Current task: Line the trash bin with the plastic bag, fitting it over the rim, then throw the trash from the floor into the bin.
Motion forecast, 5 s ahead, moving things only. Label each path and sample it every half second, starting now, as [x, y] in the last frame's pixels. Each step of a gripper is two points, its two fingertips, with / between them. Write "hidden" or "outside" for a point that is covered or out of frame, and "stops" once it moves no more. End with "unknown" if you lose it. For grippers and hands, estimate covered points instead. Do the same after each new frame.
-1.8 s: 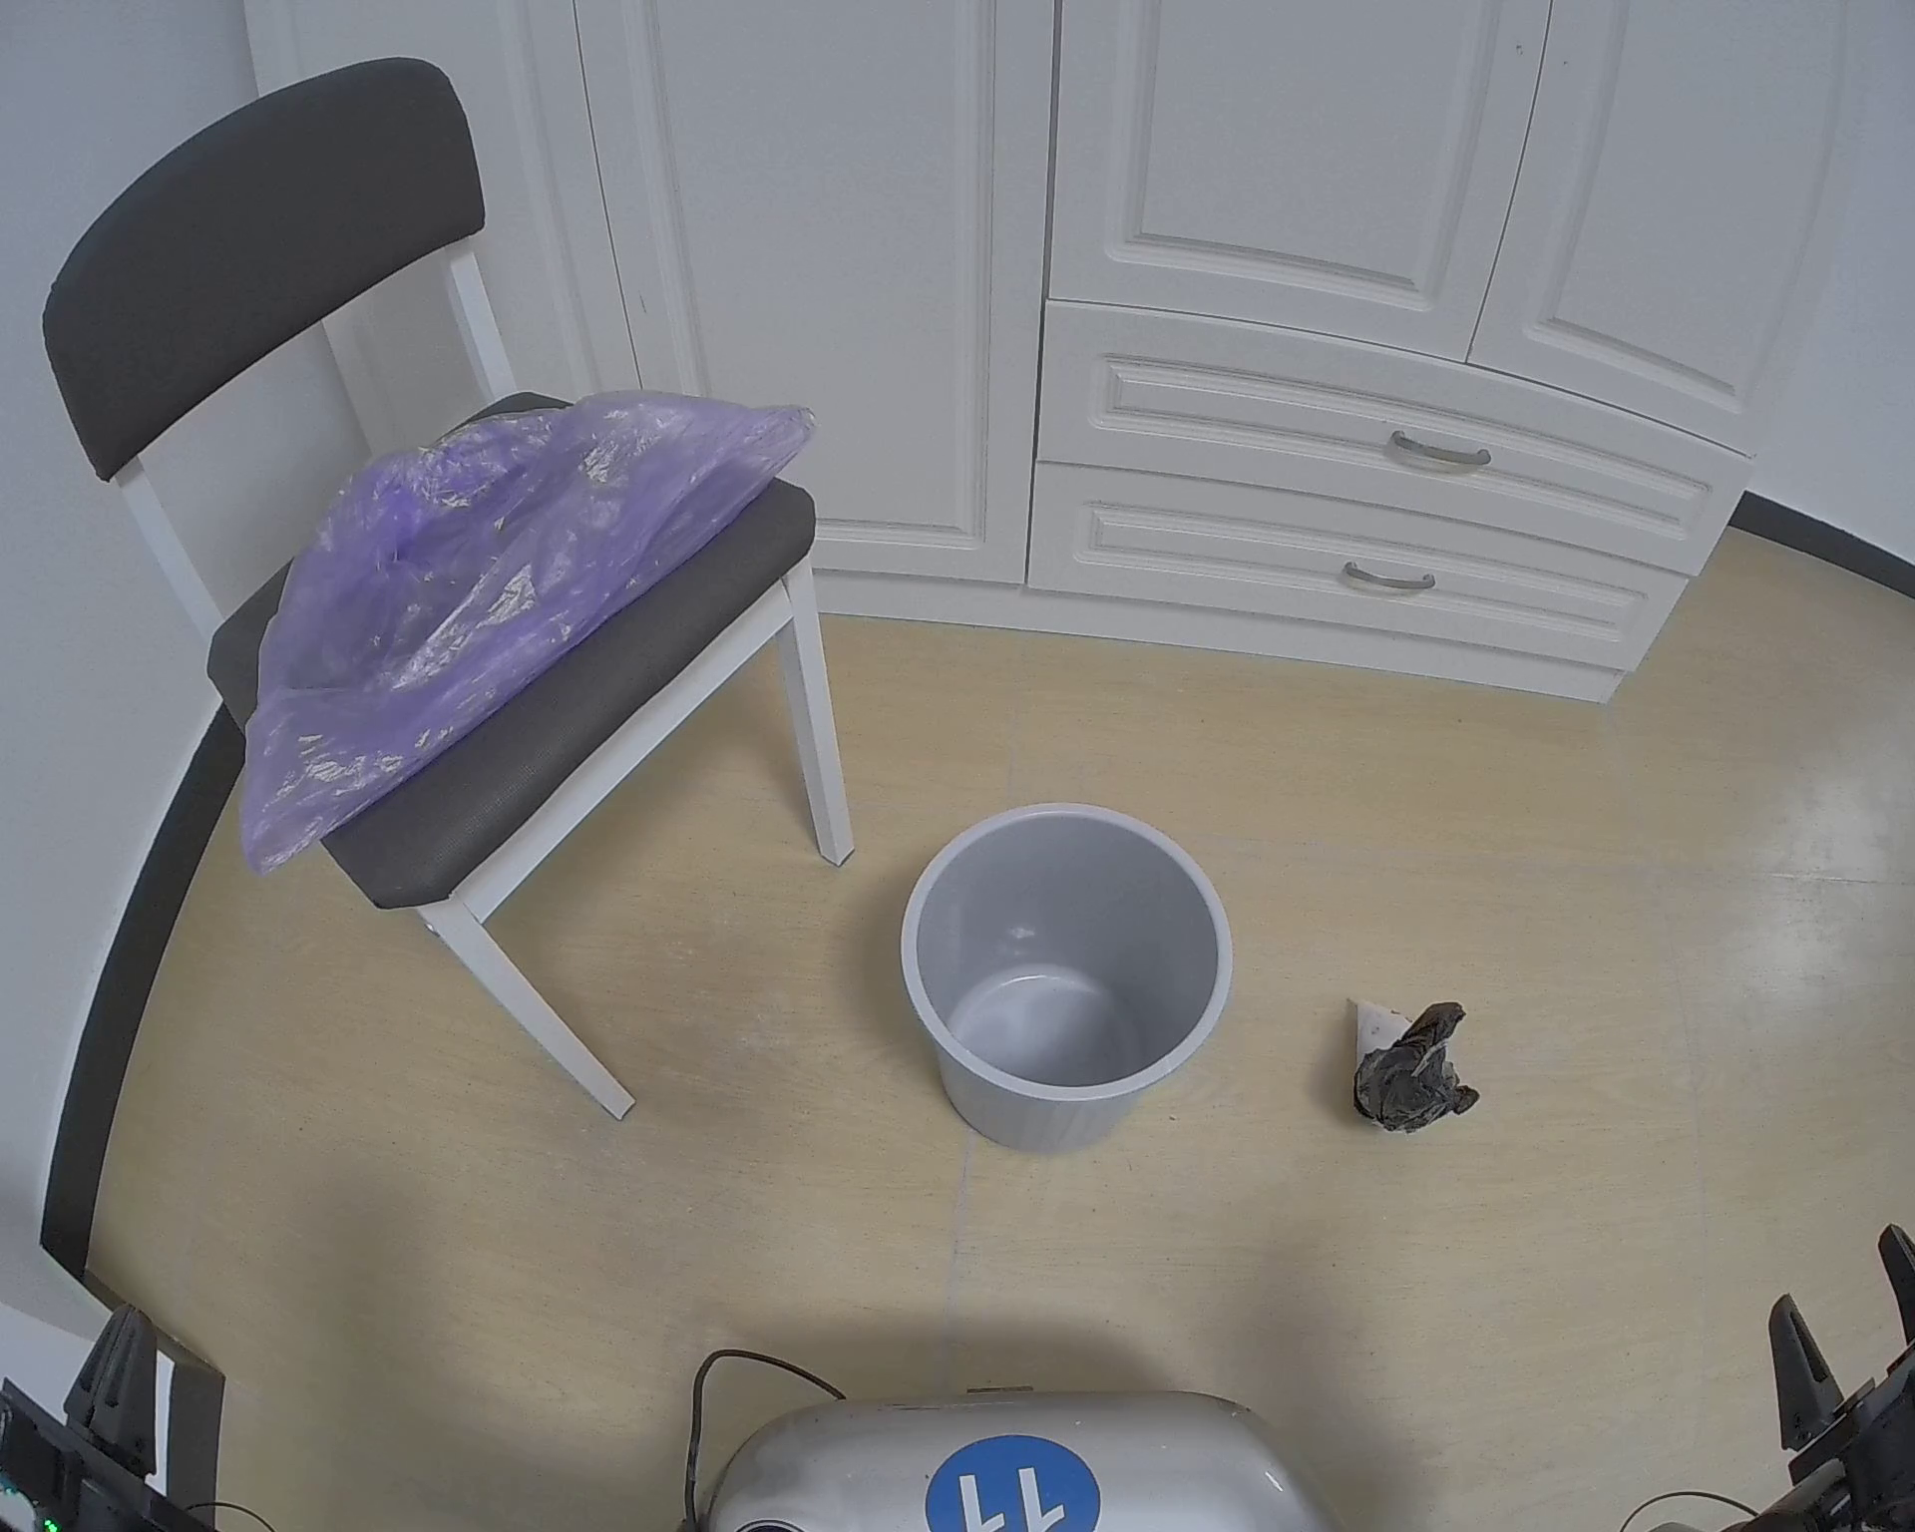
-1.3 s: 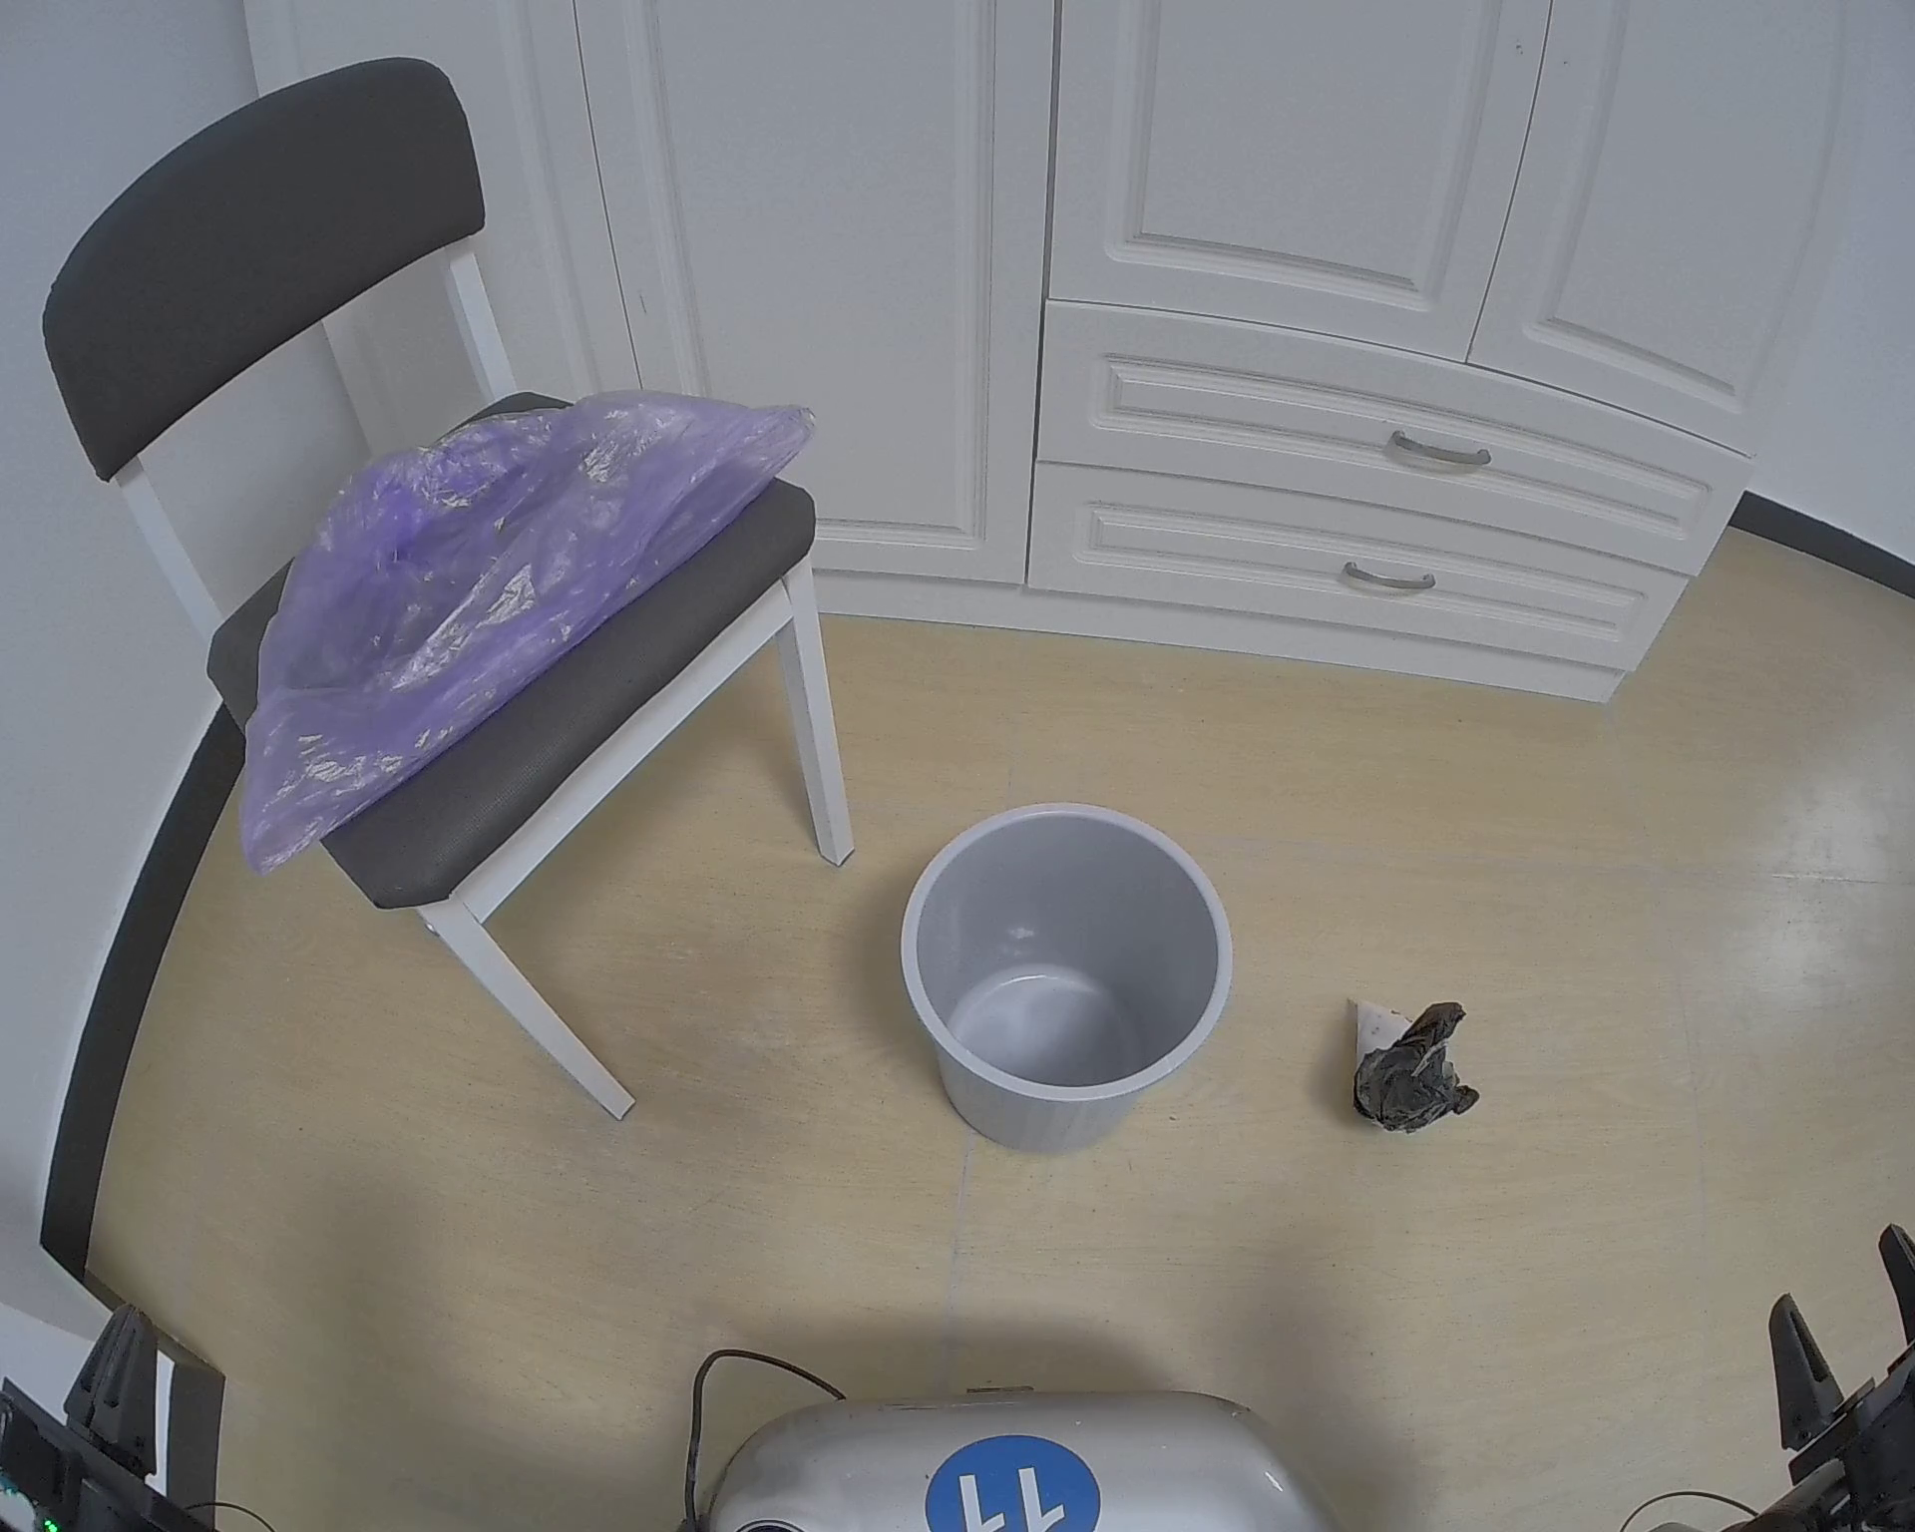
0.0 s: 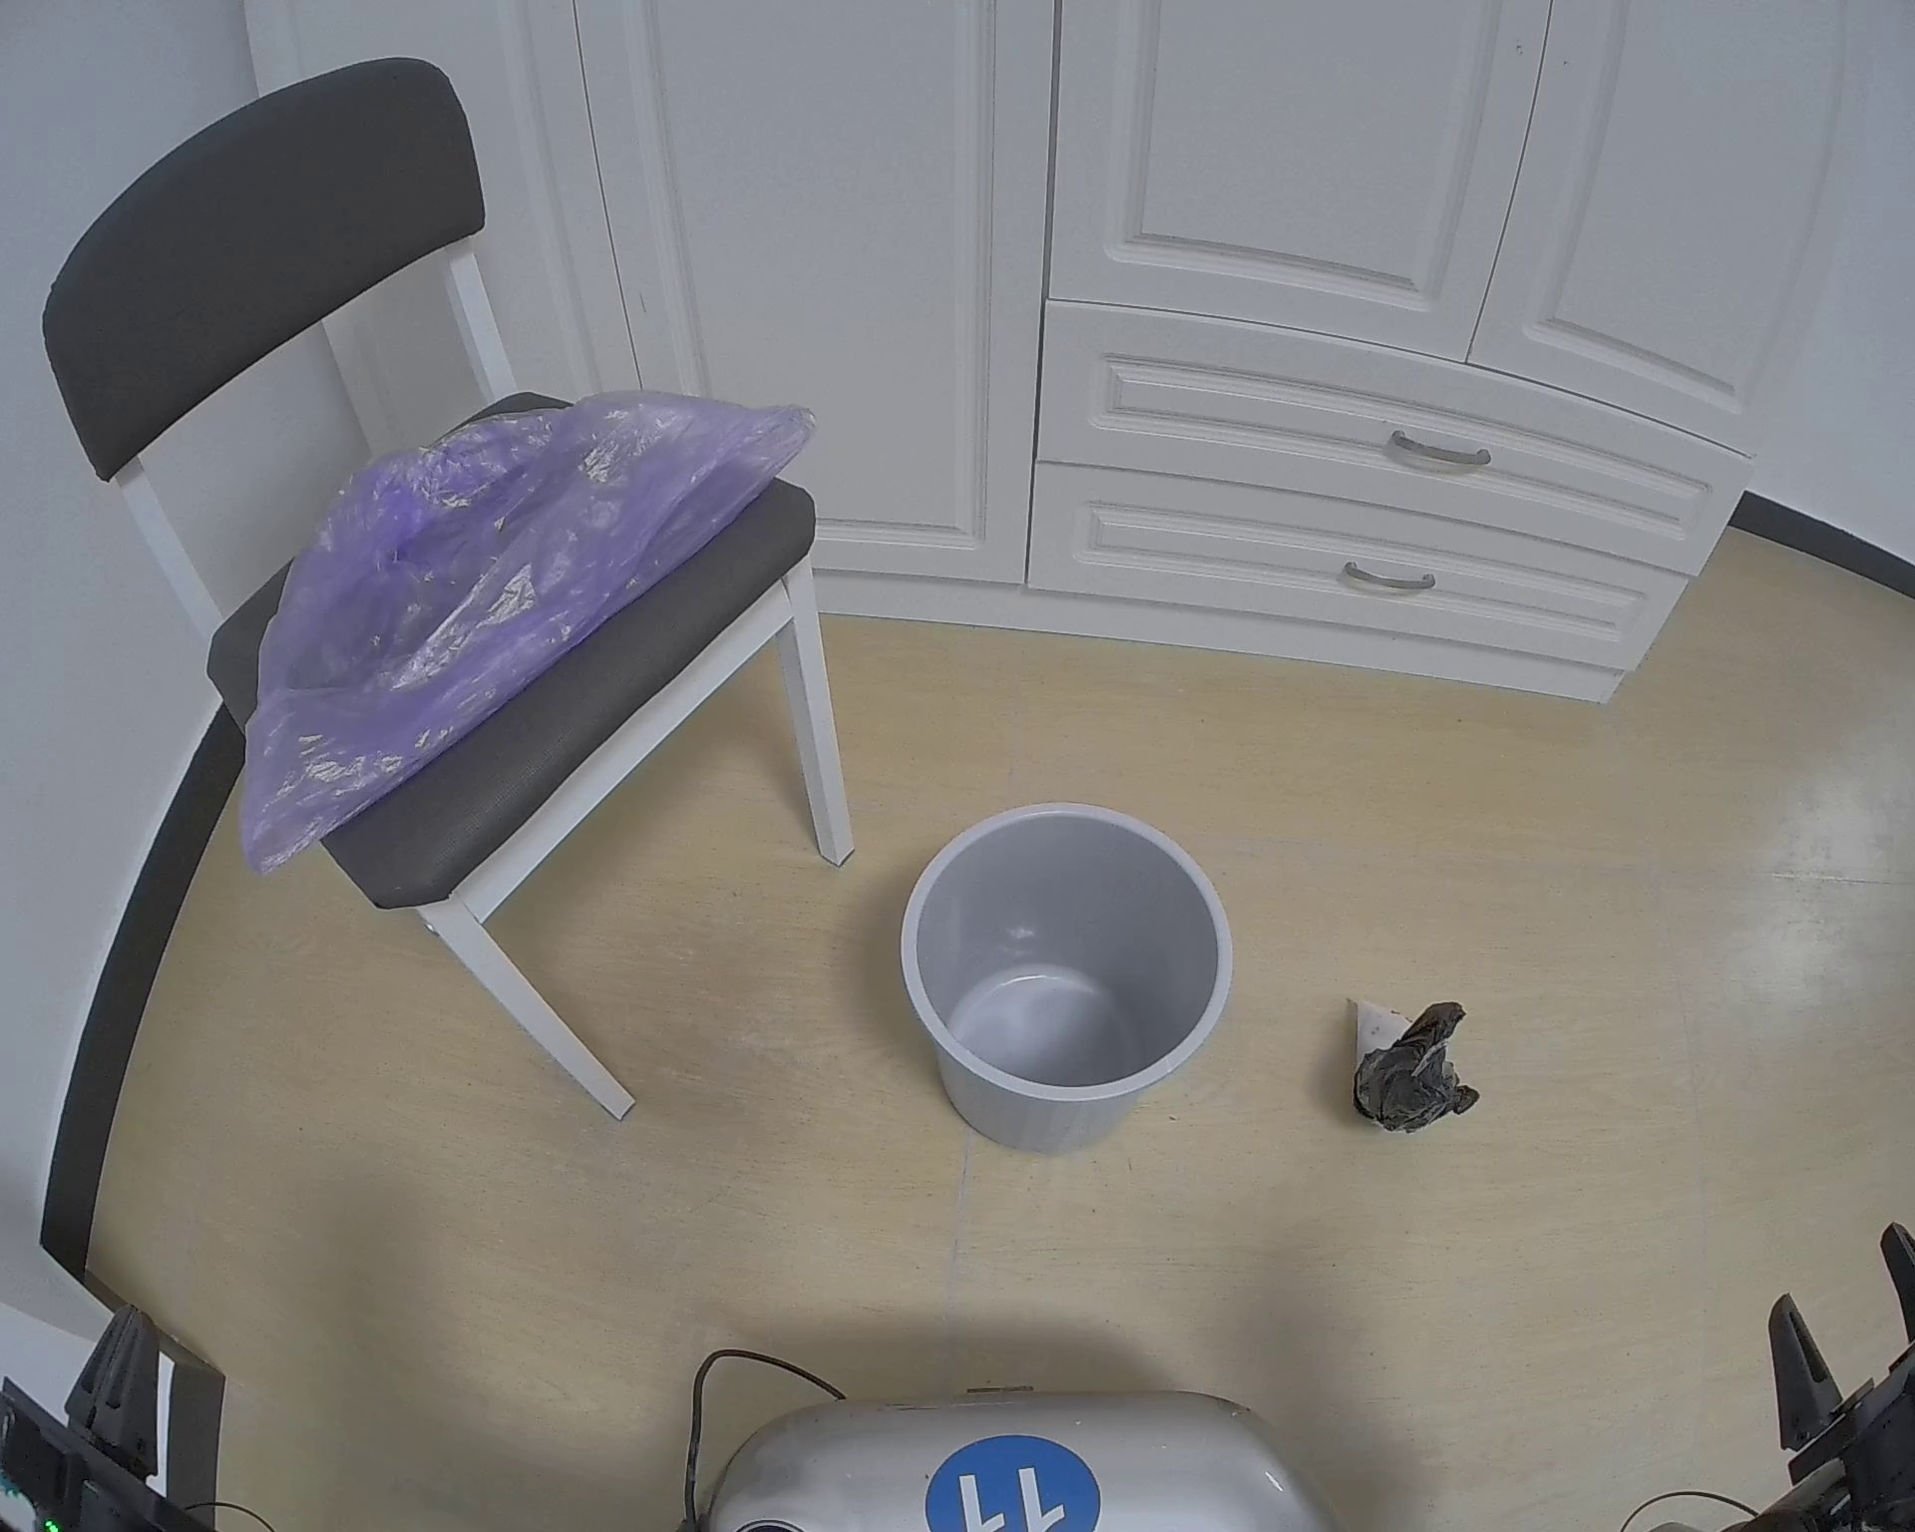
robot's left gripper: [138, 1314]/[146, 1317] [141, 1315]/[149, 1319] [144, 1314]/[152, 1319] [48, 1240]/[54, 1243] [3, 1093]/[8, 1096] [126, 919]/[133, 922] [188, 872]/[195, 875] [274, 817]/[281, 820] [185, 794]/[319, 858] [144, 756]/[271, 819] [161, 777]/[287, 841]
robot's right gripper: [1784, 1303]/[1886, 1235] [1784, 1303]/[1888, 1232] [1778, 1310]/[1885, 1231] [1860, 1246]/outside outside [1733, 610]/[1833, 634] [1727, 661]/[1814, 669] [1774, 672]/[1837, 677] [1777, 689]/[1842, 694] stops

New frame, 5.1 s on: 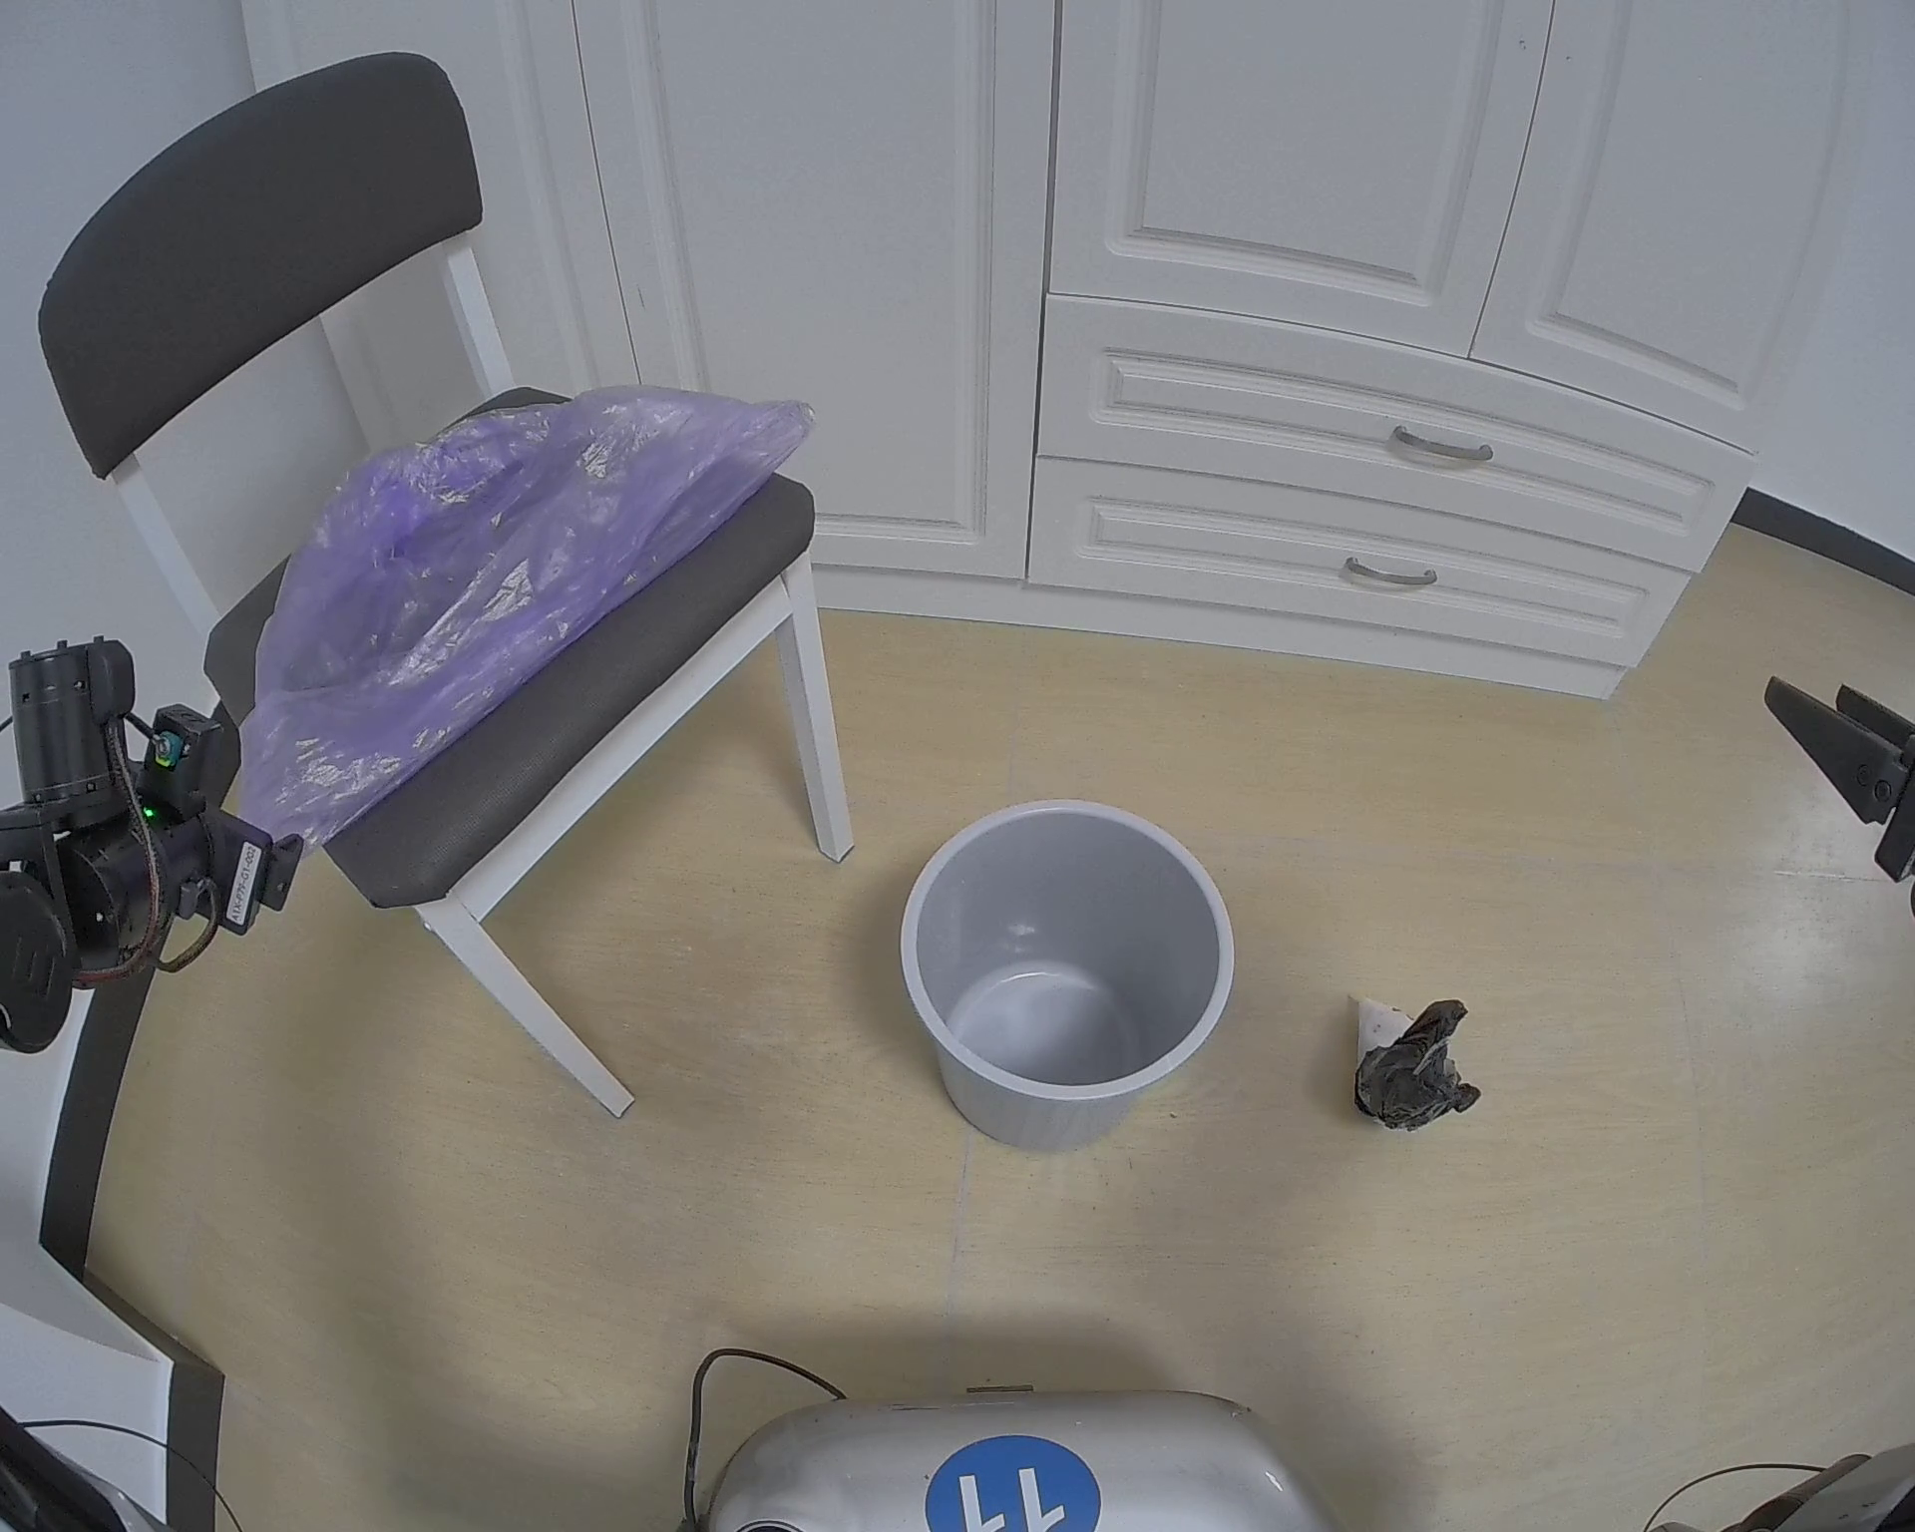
purple plastic bag: [491, 580] [501, 573] [512, 565] [520, 559] [517, 559] [515, 557] [512, 554] [530, 559] [565, 584] [589, 601] [604, 606]
robot's left gripper: [163, 777]/[288, 841] [212, 705]/[340, 763] [289, 653]/[424, 717] [257, 673]/[392, 735] [239, 682]/[375, 747] [233, 680]/[358, 742] [288, 695]/[296, 698] [329, 663]/[338, 666] [403, 664]/[412, 665] [426, 674]/[437, 675] [515, 667]/[526, 668]
robot's right gripper: [1776, 693]/[1843, 700] [1779, 691]/[1846, 699] [1781, 688]/[1847, 696] [1778, 696]/[1843, 701] [1778, 695]/[1843, 700] [1777, 696]/[1842, 701] [1765, 700]/[1833, 700] [1703, 685]/[1789, 677] [1608, 781]/[1713, 726] [1555, 855]/[1679, 772] [1475, 943]/[1607, 832]

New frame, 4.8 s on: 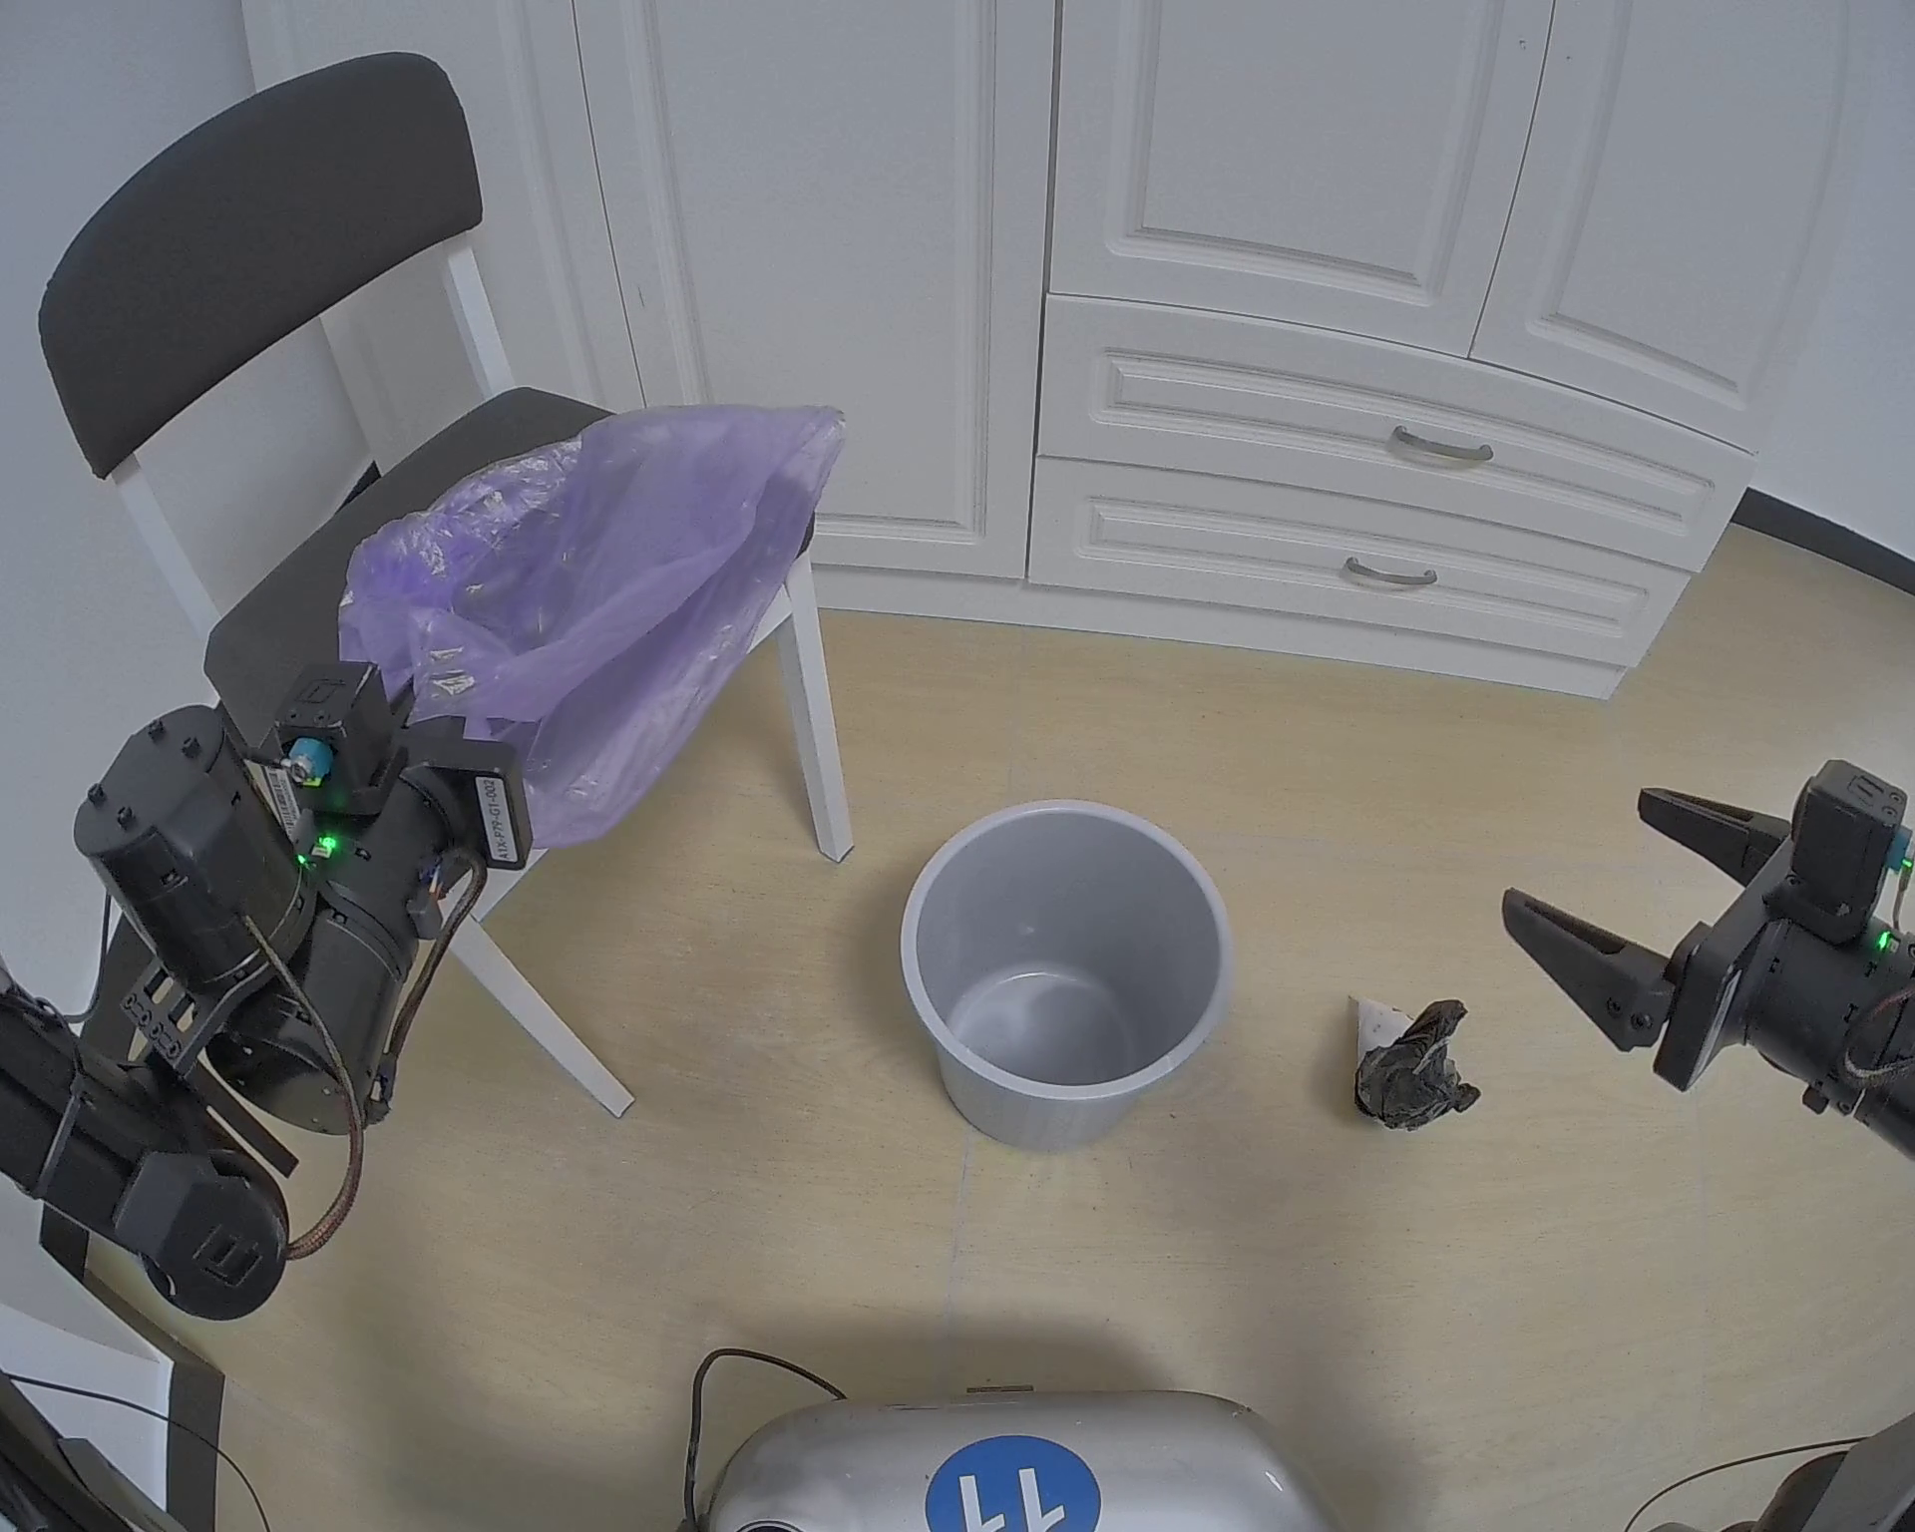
purple plastic bag: [593, 604] [622, 607] [651, 623] [729, 721] [819, 875] [855, 968] [850, 995] [819, 999] [808, 1005] [859, 1044] [874, 1051]
robot's left gripper: [451, 665]/[462, 666] [546, 647]/[558, 648] [535, 613]/[548, 615] [719, 687]/[734, 690] [818, 748]/[835, 753] [843, 793]/[859, 801] [831, 733]/[847, 739] [795, 630]/[813, 636] [838, 680]/[857, 688] [872, 744]/[893, 758] [809, 715]/[829, 729]
robot's right gripper: [1514, 905]/[1642, 806] [1437, 979]/[1573, 859] [1354, 950]/[1497, 855] [1222, 932]/[1379, 875] [1172, 938]/[1319, 909] [1157, 1028]/[1294, 994] [1122, 1190]/[1247, 1146] [1113, 1164]/[1238, 1131] [1057, 1109]/[1175, 1086] [1052, 1136]/[1162, 1109] [1081, 1127]/[1186, 1106]

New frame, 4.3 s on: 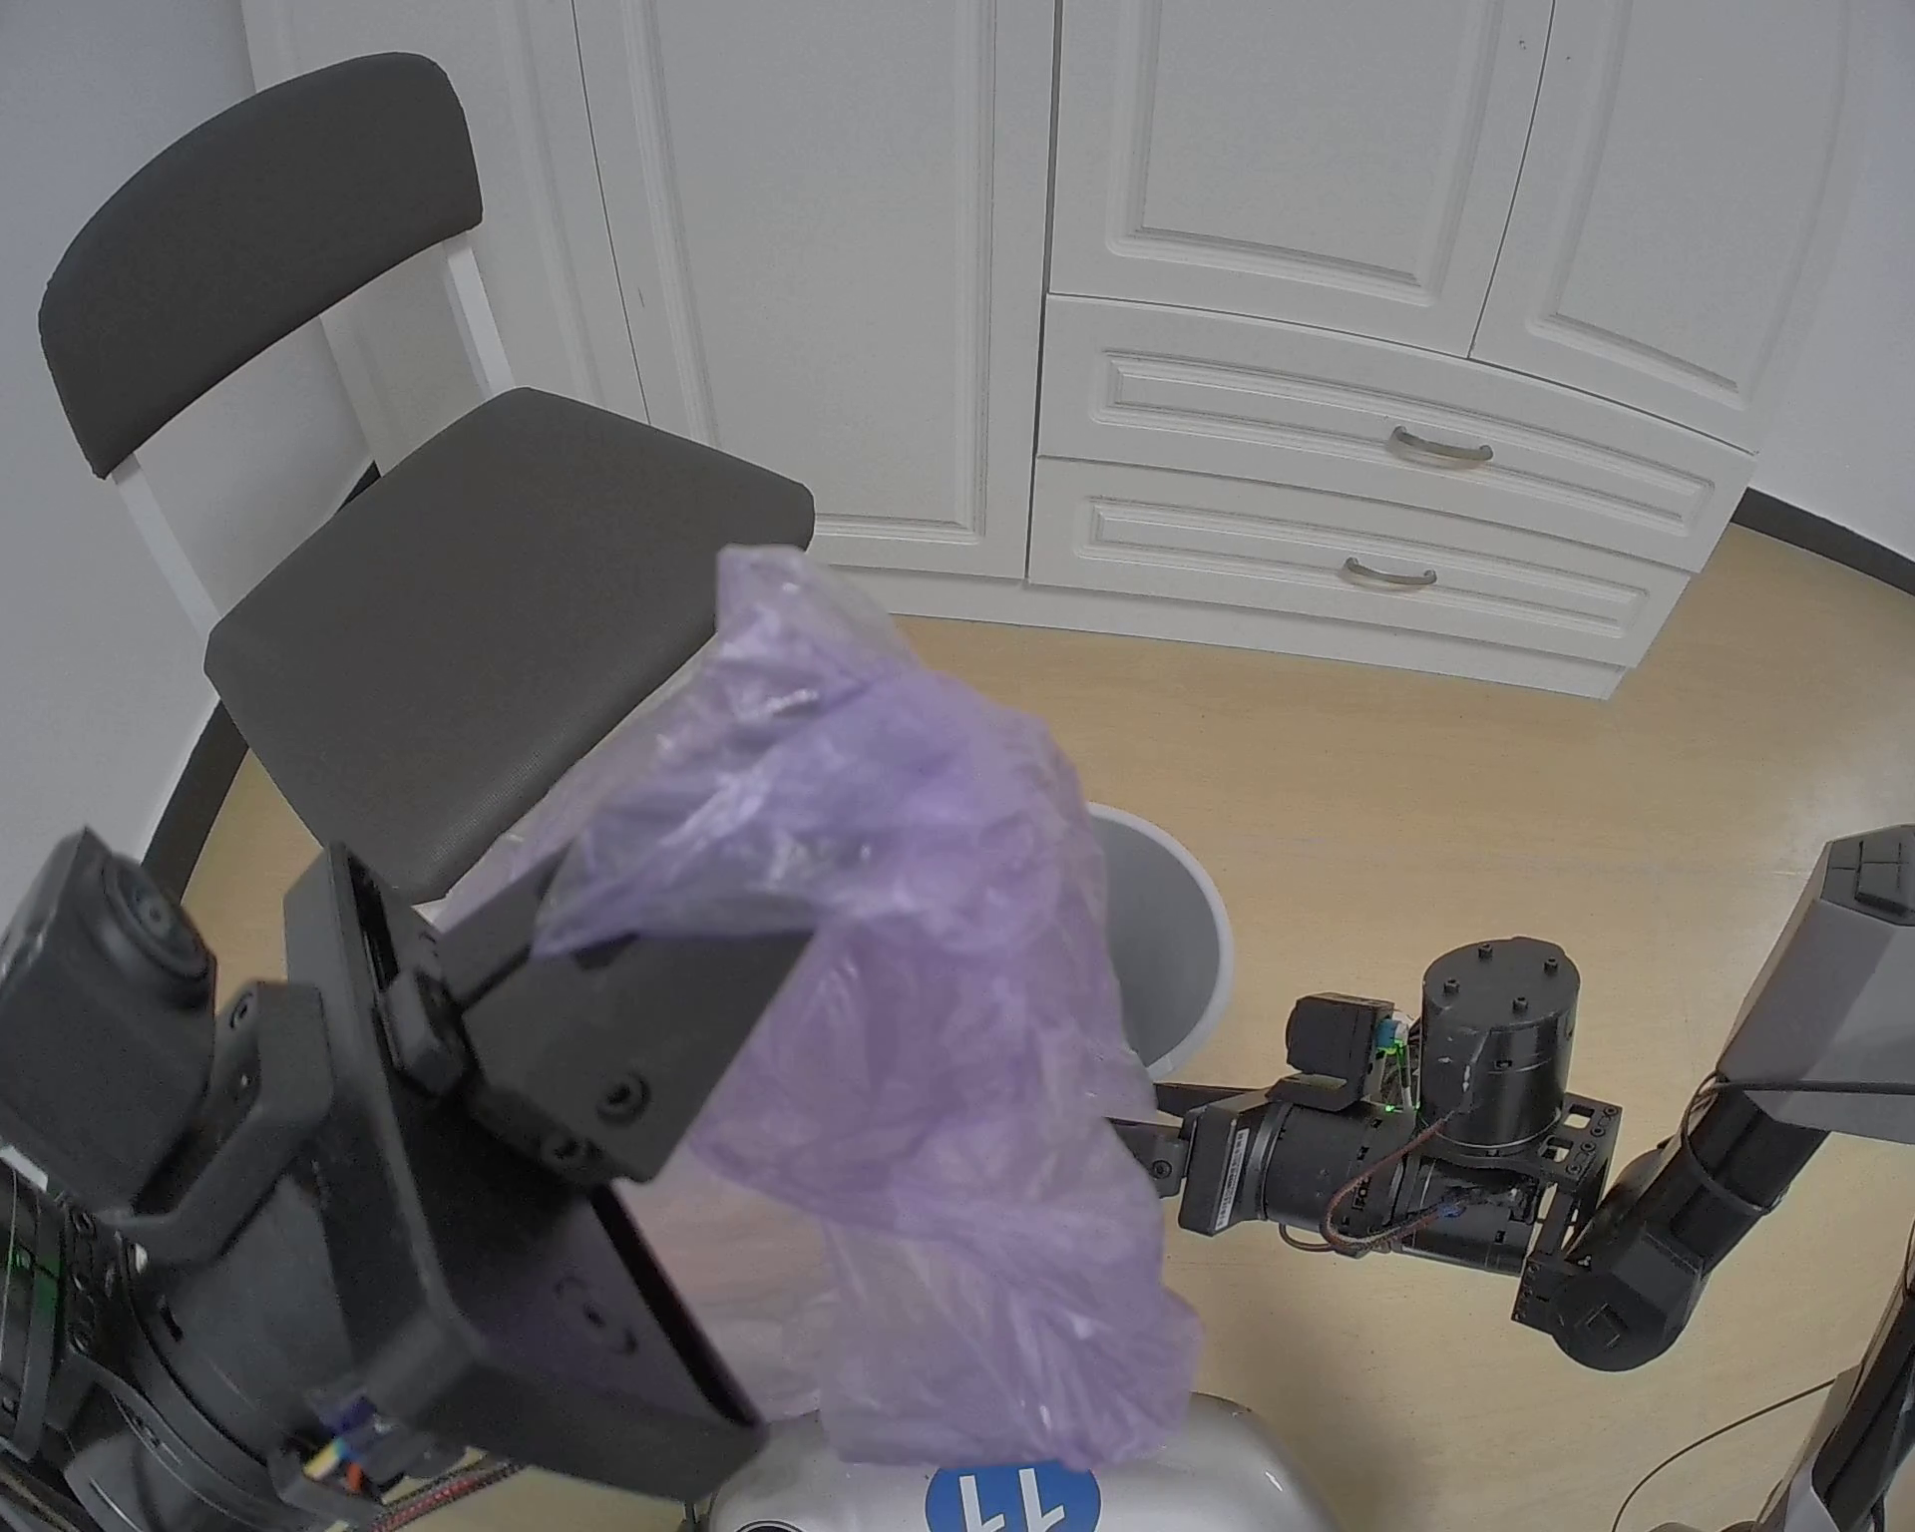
purple plastic bag: [853, 1041] [868, 1048] [883, 1055] [911, 1060] [1006, 1072] [1114, 1045] [1103, 1002] [1093, 988] [1083, 987] [1073, 982] [1092, 947]
robot's left gripper: [870, 713]/[891, 724] [821, 717]/[841, 731] [804, 712]/[823, 725] [816, 732]/[836, 746] [850, 836]/[866, 846] [807, 875]/[819, 881] [707, 891]/[718, 896] [652, 878]/[662, 882] [590, 847]/[600, 850] [567, 835]/[576, 839] [553, 830]/[562, 834]
robot's right gripper: [1042, 1122]/[1157, 1096] [1071, 1134]/[1180, 1111] [1085, 1122]/[1189, 1100] [1144, 1101]/[1151, 1099] [1244, 999]/[1249, 999] [1372, 922]/[1378, 920] [1445, 889]/[1453, 884] [1498, 920]/[1506, 914] [1527, 945]/[1534, 938] [1557, 957]/[1564, 951] [1582, 957]/[1589, 950]

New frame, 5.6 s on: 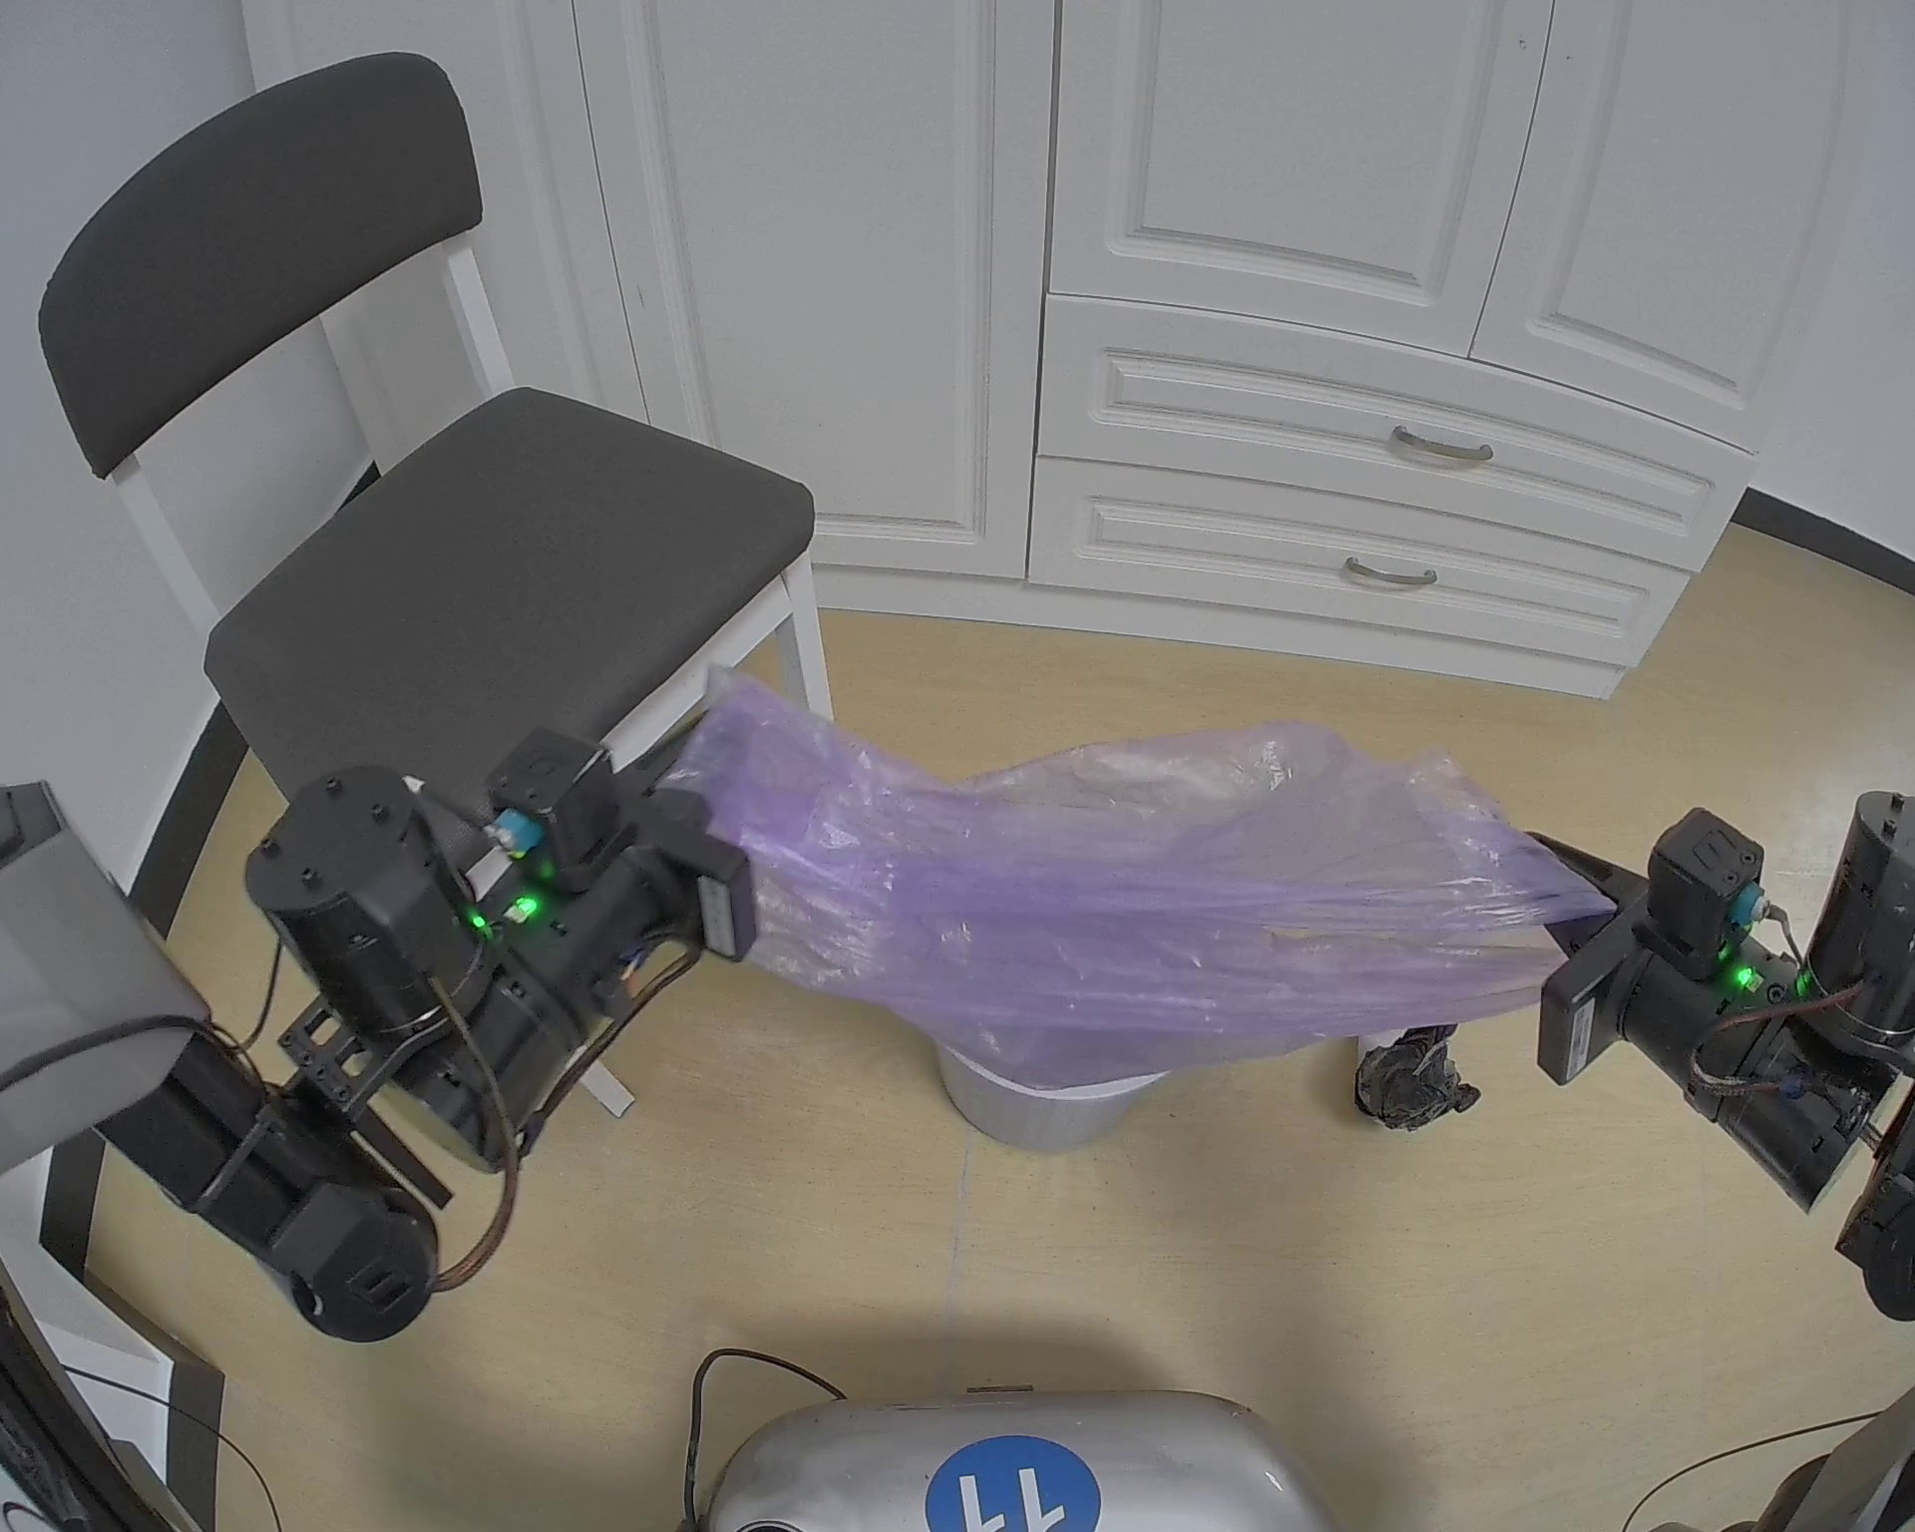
purple plastic bag: [1122, 895] [1137, 871] [1152, 847] [1136, 868] [1120, 890] [1104, 913] [1095, 932] [1095, 936] stops
robot's left gripper: [728, 718]/[739, 721] [1070, 694]/[1082, 695] [1135, 712]/[1148, 713] [1189, 754]/[1200, 754] [1130, 740]/[1139, 739] [1142, 792]/[1150, 790] [1124, 831]/[1131, 830] [1077, 821]/[1083, 818] [1067, 855]/[1073, 853] [987, 859]/[994, 859] [870, 839]/[877, 841]
robot's right gripper: [1512, 854]/[1520, 848] [1338, 795]/[1347, 790] [1350, 839]/[1359, 835] [1260, 913]/[1268, 908] [1233, 899]/[1241, 895] [1249, 907]/[1256, 904] [1263, 913]/[1270, 910] [1267, 907]/[1273, 905] [1264, 907]/[1271, 904] [1306, 883]/[1312, 881] [1353, 880]/[1359, 878]

